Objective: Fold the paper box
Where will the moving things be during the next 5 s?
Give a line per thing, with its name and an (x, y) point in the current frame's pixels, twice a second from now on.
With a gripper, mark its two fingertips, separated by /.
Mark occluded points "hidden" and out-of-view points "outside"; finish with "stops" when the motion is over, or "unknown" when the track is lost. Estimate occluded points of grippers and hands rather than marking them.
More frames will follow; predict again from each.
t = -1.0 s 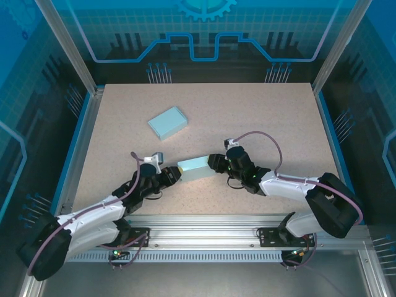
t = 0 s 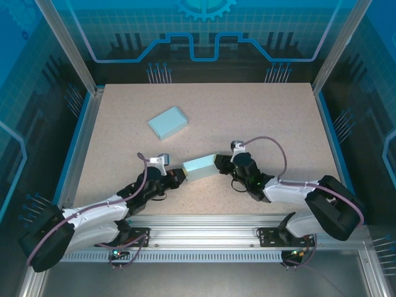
light blue paper box: (201, 167) (203, 169) (204, 170) (206, 171) (208, 168) (209, 154) (207, 136) stops
robot's left gripper: (185, 173)/(186, 172) (184, 185)/(190, 186) (181, 161)/(196, 176) (192, 163)/(201, 185) (202, 164)/(205, 173) (202, 150)/(205, 158) (201, 134)/(204, 141) (203, 135)/(209, 152) (192, 126)/(209, 144) (122, 135)/(146, 136) (122, 144)/(144, 143)
robot's right gripper: (217, 157)/(221, 158) (221, 163)/(225, 163) (223, 165)/(227, 165) (224, 166)/(228, 166) (224, 165)/(229, 165) (236, 165)/(252, 166) (243, 164)/(266, 165) (248, 163)/(271, 164) (254, 157)/(278, 159) (265, 144)/(290, 145) (268, 144)/(291, 144)

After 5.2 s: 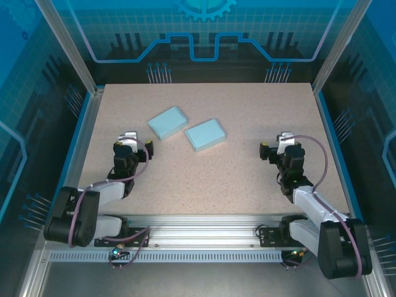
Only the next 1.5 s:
robot's right gripper: (266, 143)/(288, 142) (262, 140)/(284, 138) (255, 143)/(276, 139) (255, 139)/(275, 136)

